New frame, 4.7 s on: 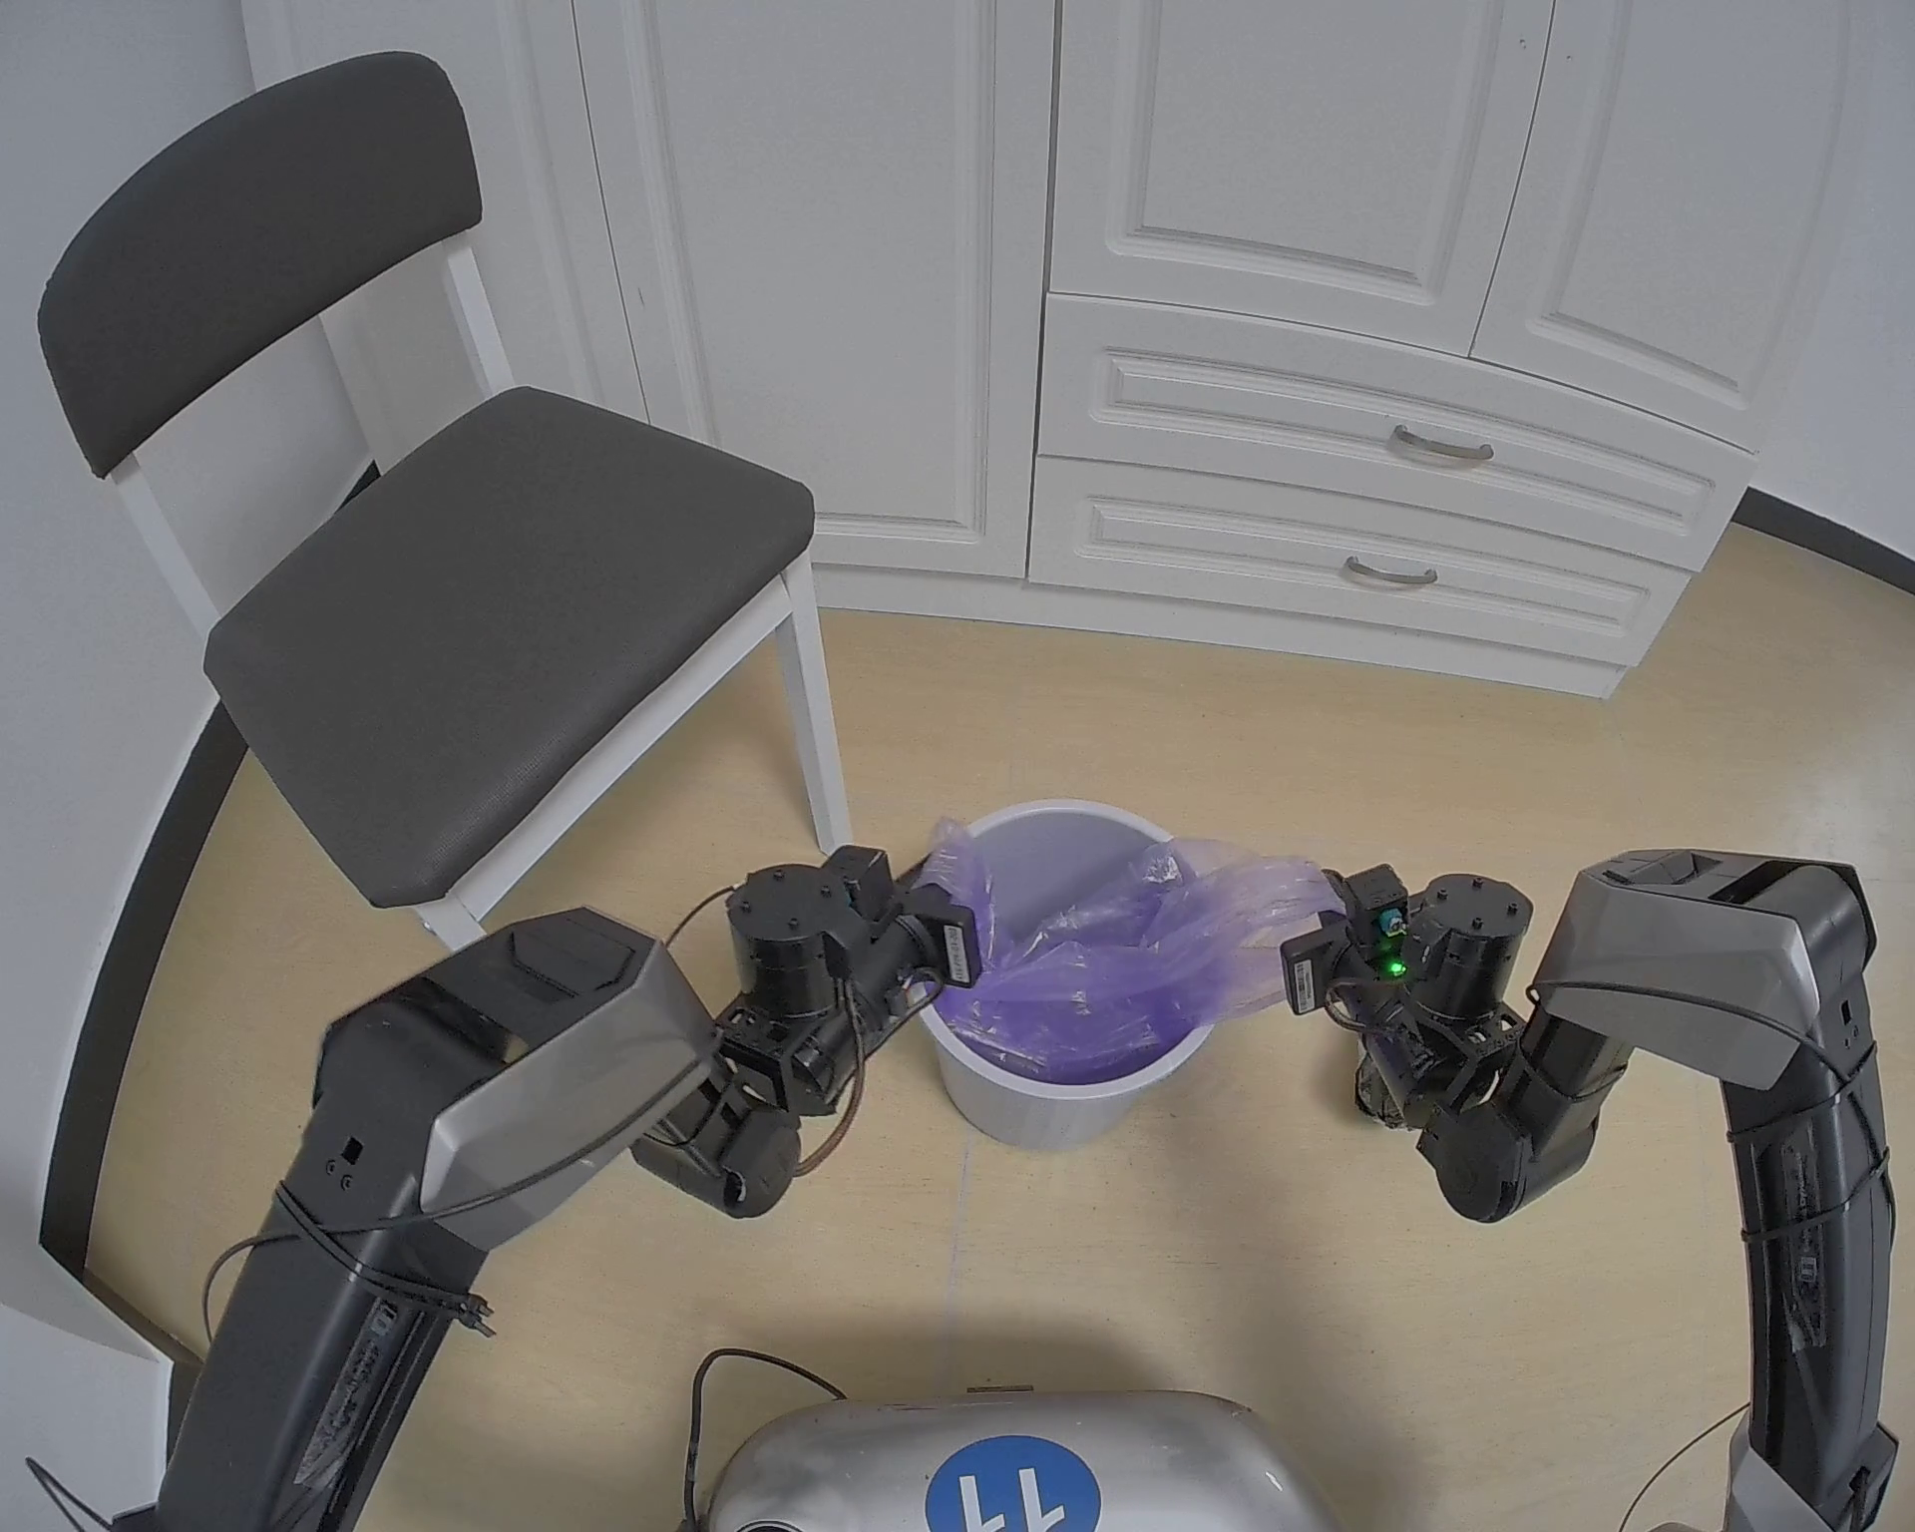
purple plastic bag: [1101, 957] [1089, 946] [1087, 947] [1085, 947] [1083, 948] [1082, 984] [1081, 1020] [1081, 1031] [1086, 1016] [1088, 1044] [1087, 1072]
robot's left gripper: [942, 855]/[949, 856] [832, 843]/[839, 845] [799, 848]/[806, 850] [768, 851]/[775, 853] [761, 868]/[768, 870] [780, 939]/[786, 942] [771, 1008]/[777, 1012] [790, 1002]/[796, 1006] [833, 964]/[839, 966] [821, 1026]/[827, 1030] [788, 1066]/[794, 1070]
robot's right gripper: [1321, 882]/[1328, 880] [1365, 889]/[1370, 887] [1385, 917]/[1391, 915] [1404, 925]/[1410, 923] [1407, 939]/[1412, 936] [1395, 1009]/[1401, 1005] [1405, 1056]/[1410, 1052] [1383, 1043]/[1388, 1038] [1353, 991]/[1359, 987] [1373, 1055]/[1378, 1051] [1393, 1095]/[1397, 1090]

